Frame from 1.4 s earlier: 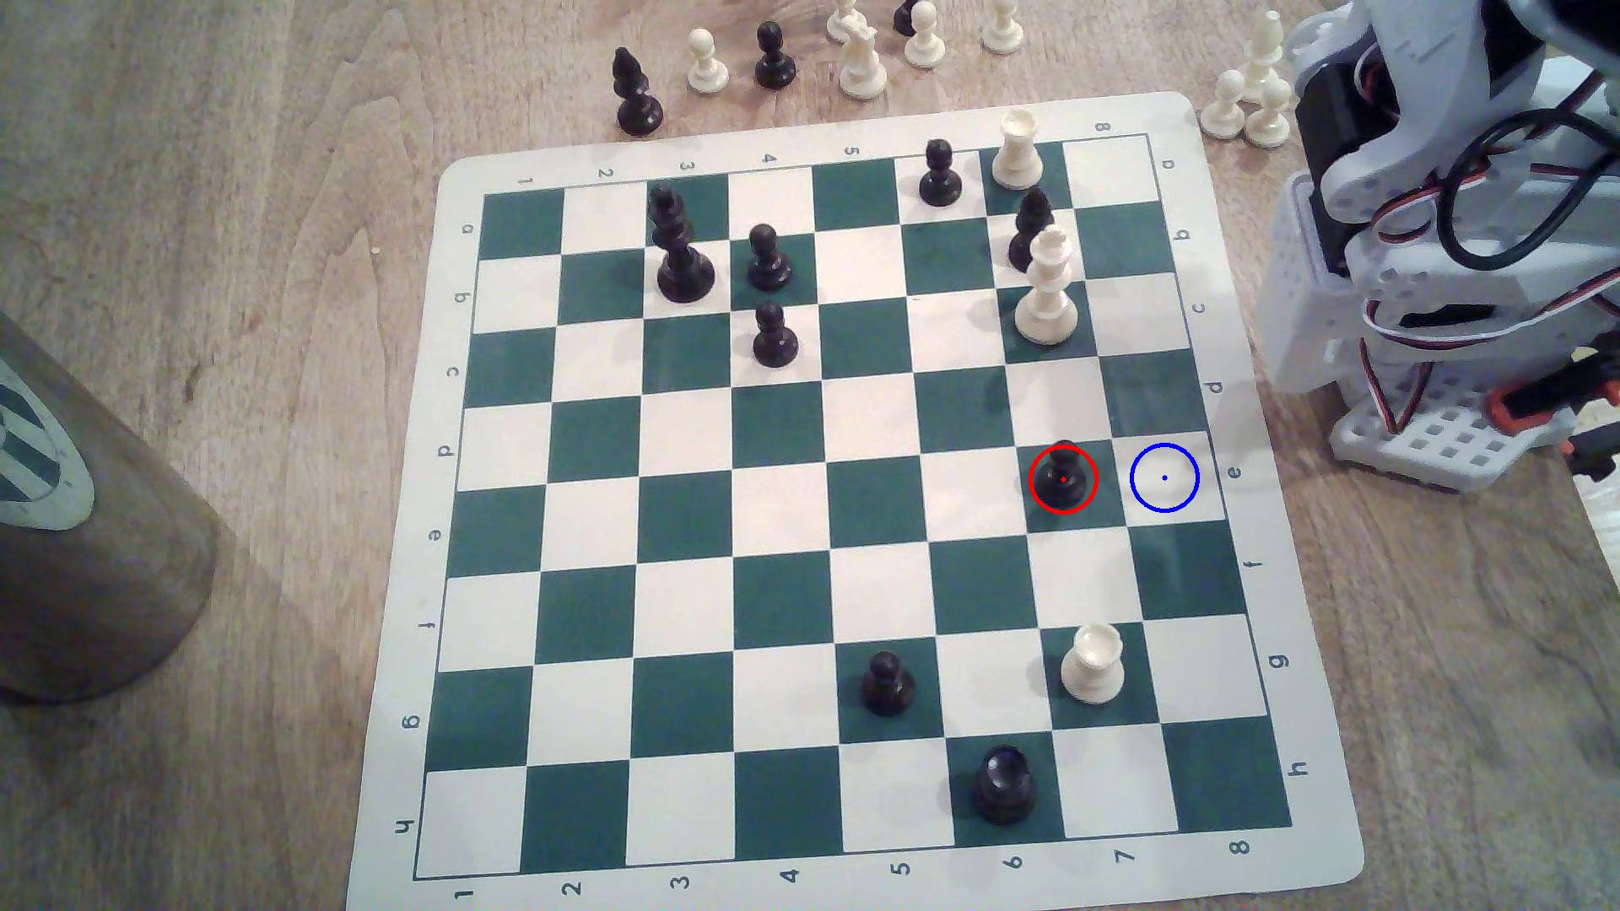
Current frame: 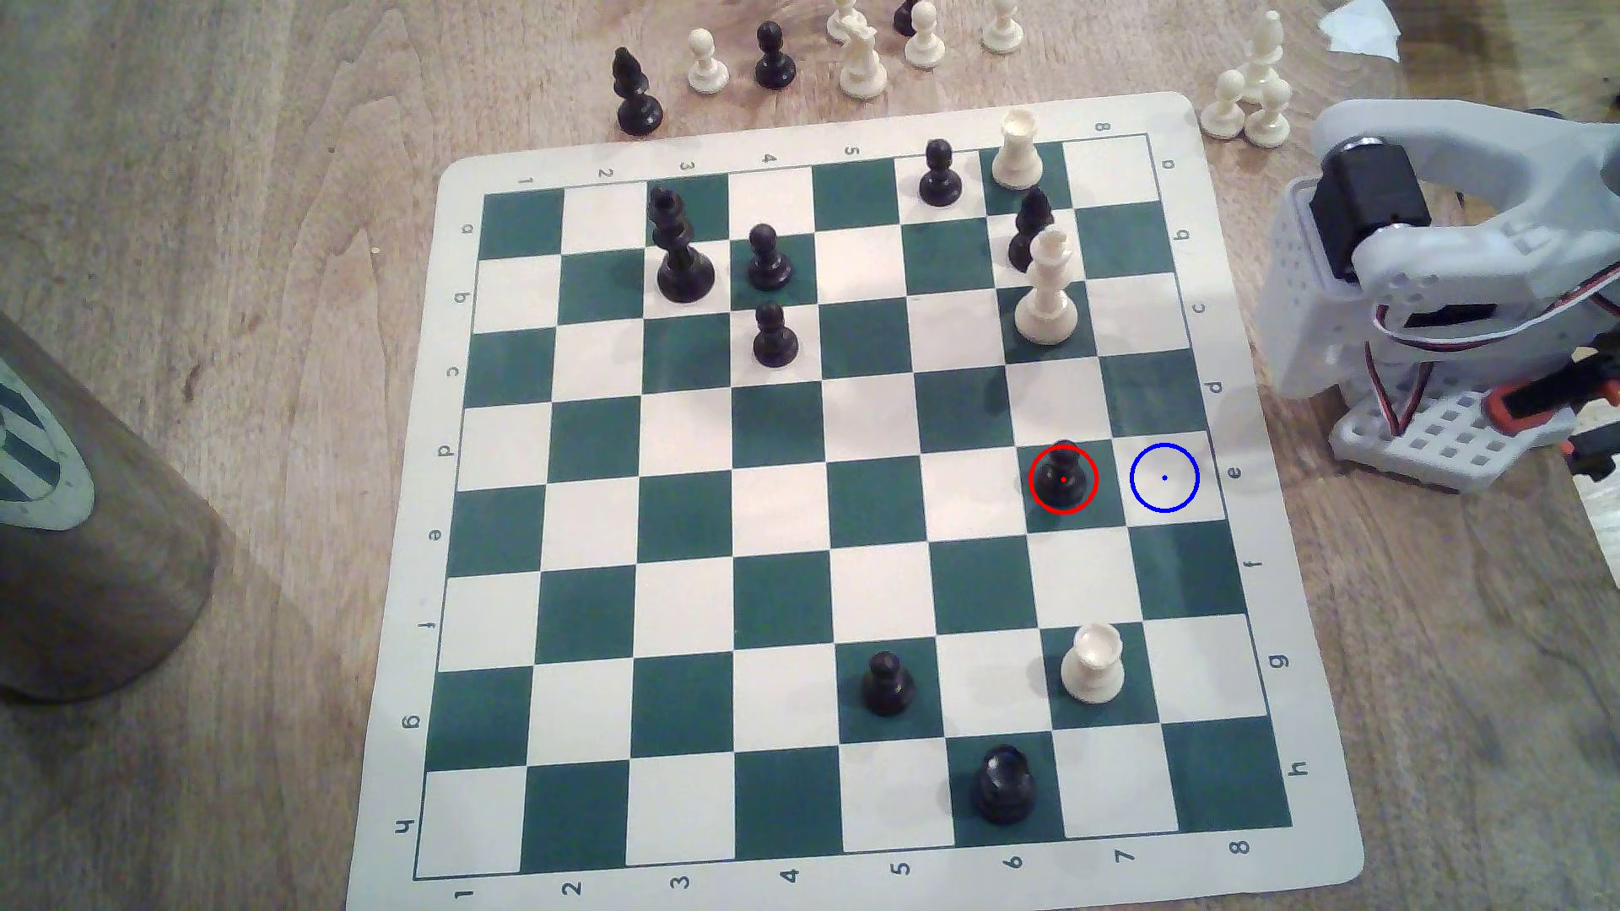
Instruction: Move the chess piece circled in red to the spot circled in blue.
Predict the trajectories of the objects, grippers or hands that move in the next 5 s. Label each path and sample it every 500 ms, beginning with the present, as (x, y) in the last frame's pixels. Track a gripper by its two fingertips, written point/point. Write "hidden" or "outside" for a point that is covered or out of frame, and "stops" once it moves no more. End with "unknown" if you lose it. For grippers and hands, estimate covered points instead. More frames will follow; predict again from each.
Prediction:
black pawn: (1063, 476) (1063, 476) (1063, 476) (1063, 476) (1063, 476) hidden hidden hidden (1091, 405) (1149, 402) (1162, 466)
gripper: outside (1432, 170)/(1432, 169) (1387, 333)/(1384, 318) (1367, 388)/(1363, 345) (1310, 423)/(1308, 379) (1286, 429)/(1286, 387) (1286, 449)/(1285, 414) (1292, 456)/(1291, 443) (1346, 394)/(1345, 380) (1409, 385)/(1407, 371) (1410, 446)/(1405, 432)

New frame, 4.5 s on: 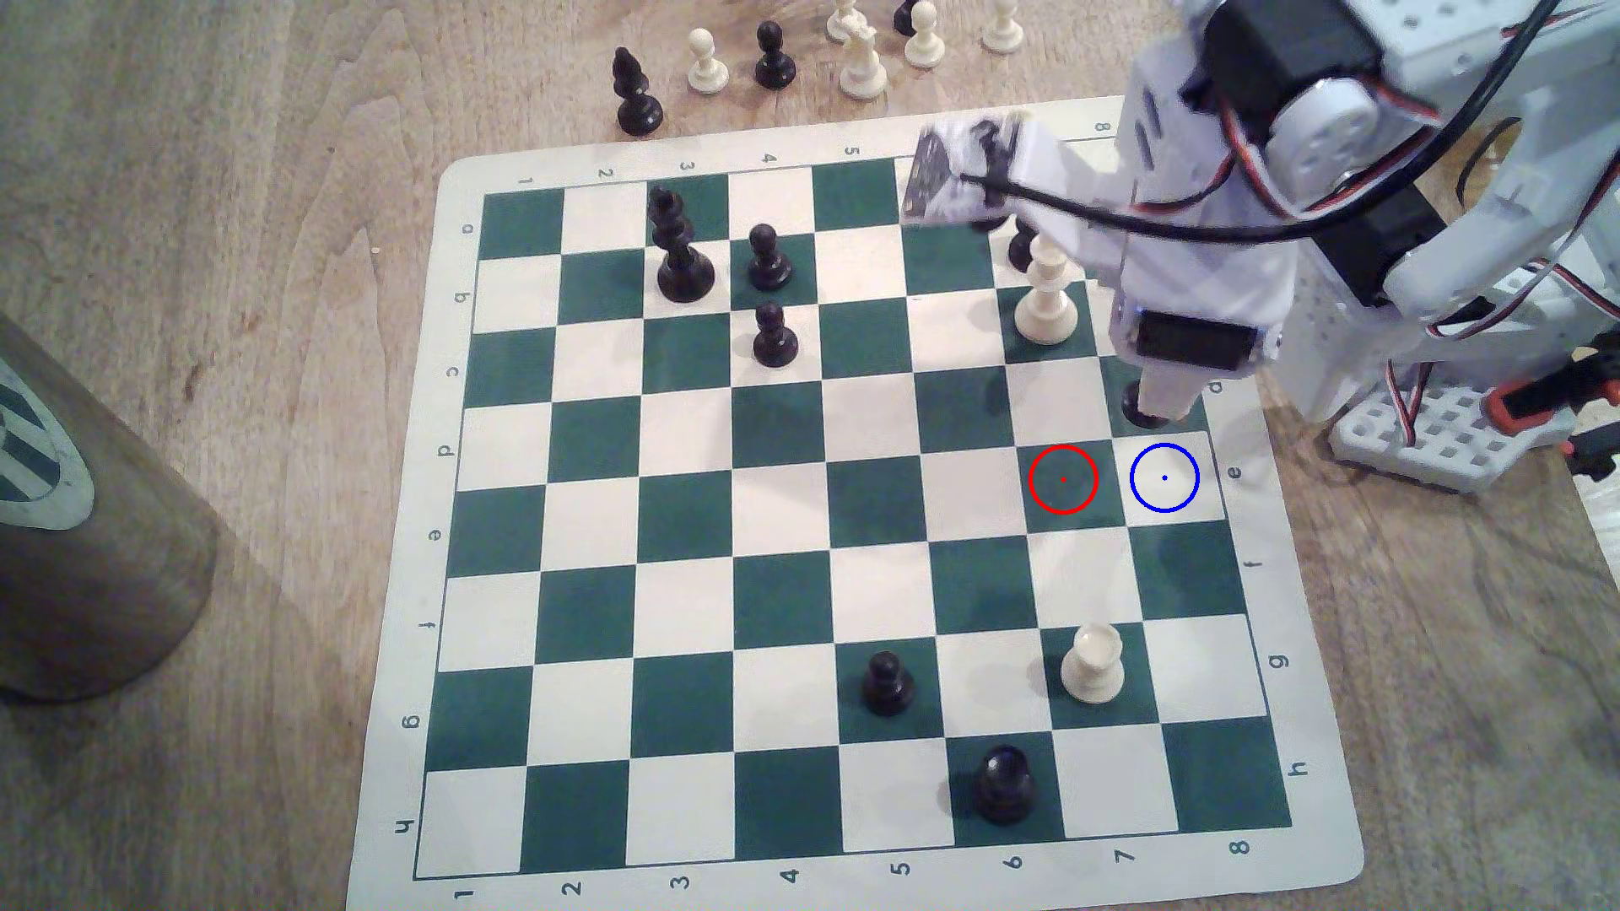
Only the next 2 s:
black pawn: (1149, 402) (1162, 466) stops
gripper: (1409, 385)/(1407, 371) (1410, 446)/(1405, 432) (1401, 464)/(1396, 451) (1400, 472)/(1395, 458) (1399, 473)/(1382, 423)

